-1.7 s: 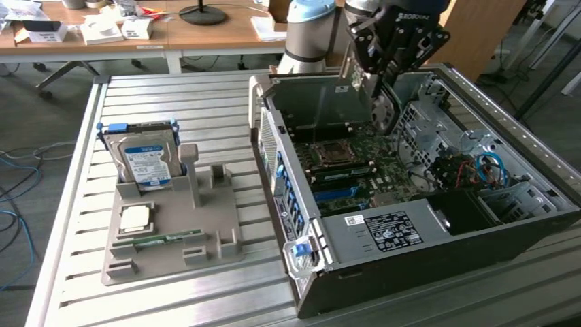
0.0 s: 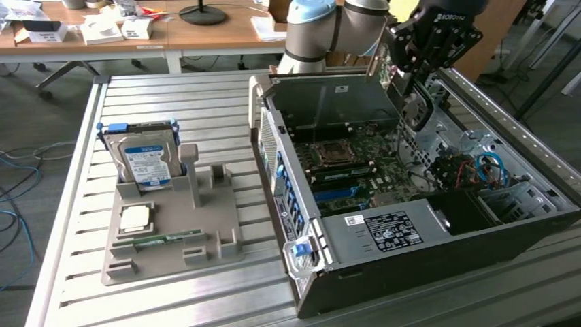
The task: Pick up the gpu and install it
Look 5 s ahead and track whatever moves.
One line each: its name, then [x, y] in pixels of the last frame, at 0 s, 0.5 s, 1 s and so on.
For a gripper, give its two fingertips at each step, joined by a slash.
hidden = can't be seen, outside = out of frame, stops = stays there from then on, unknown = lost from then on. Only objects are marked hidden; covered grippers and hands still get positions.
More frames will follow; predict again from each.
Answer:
gripper: [412, 87]/[403, 88] [418, 87]/[408, 87] [422, 86]/[413, 87] [423, 86]/[414, 87] [422, 89]/[412, 90] [420, 94]/[410, 95] stops

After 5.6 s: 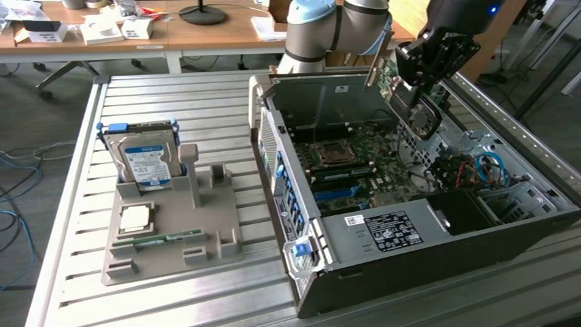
graphics card: [405, 97] [403, 97] [402, 97] [399, 97] [398, 97] [396, 98] [394, 99] [392, 100] [391, 101] stops

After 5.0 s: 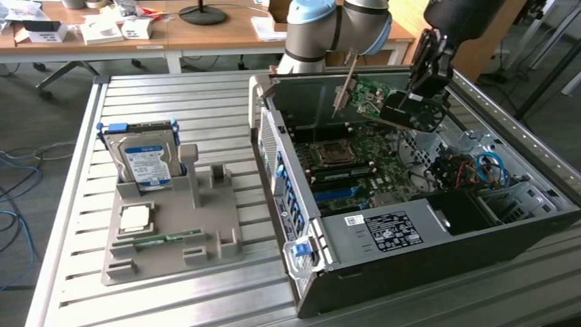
graphics card: [389, 104] [388, 105] [388, 107] [388, 109] [388, 110] [389, 112] [389, 113] [389, 114] [388, 117] [387, 123] [386, 124]
gripper: [406, 100]/[406, 106] [405, 101]/[406, 107] [404, 101]/[406, 108] [404, 102]/[407, 109] [403, 103]/[407, 110] [402, 104]/[407, 111] [402, 105]/[407, 111] [402, 105]/[407, 112] [401, 107]/[406, 114] [399, 112]/[404, 119] [397, 113]/[402, 120]

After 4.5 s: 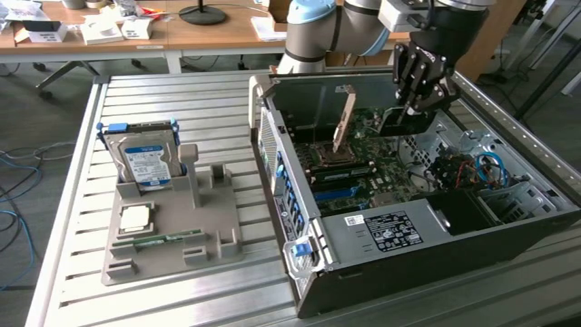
graphics card: [387, 123] [386, 124] [384, 126] [382, 130] [380, 134] [379, 137] [377, 140] [376, 143] stops
gripper: [399, 112]/[404, 119] [397, 113]/[402, 120] [396, 116]/[401, 123] [394, 120]/[398, 127] [392, 125]/[396, 132] [390, 129]/[394, 136] [388, 133]/[392, 140] [387, 136]/[391, 143] stops

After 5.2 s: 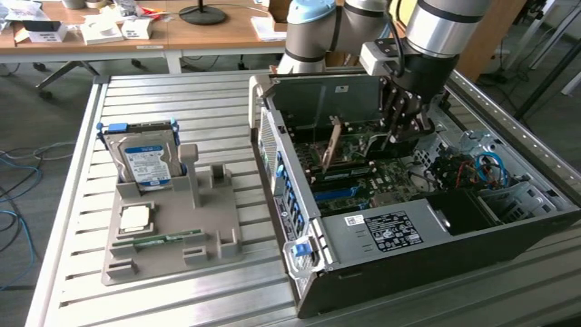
graphics card: [372, 146] [370, 149] [368, 151] [367, 152] [365, 152] [364, 153] [363, 153] [364, 155] [363, 158] stops
gripper: [384, 139]/[388, 146] [382, 140]/[386, 147] [380, 143]/[384, 150] [380, 143]/[384, 150] [378, 144]/[381, 151] [375, 144]/[379, 151] [376, 144]/[379, 152] [377, 147]/[381, 154] [376, 149]/[380, 156] stops

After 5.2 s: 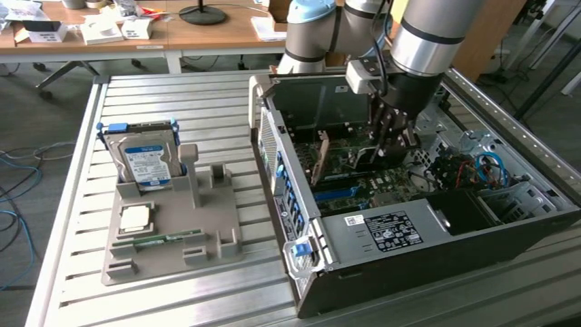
graphics card: [360, 160] [357, 160] [356, 161] [355, 163] [354, 164] [352, 166] [351, 167] [350, 168] stops
gripper: [373, 151]/[377, 158] [370, 152]/[374, 159] [369, 153]/[373, 160] [368, 156]/[371, 163] [367, 157]/[370, 164] [364, 158]/[368, 165] [362, 160]/[366, 167] [361, 161]/[365, 169] [360, 162]/[364, 169] stops

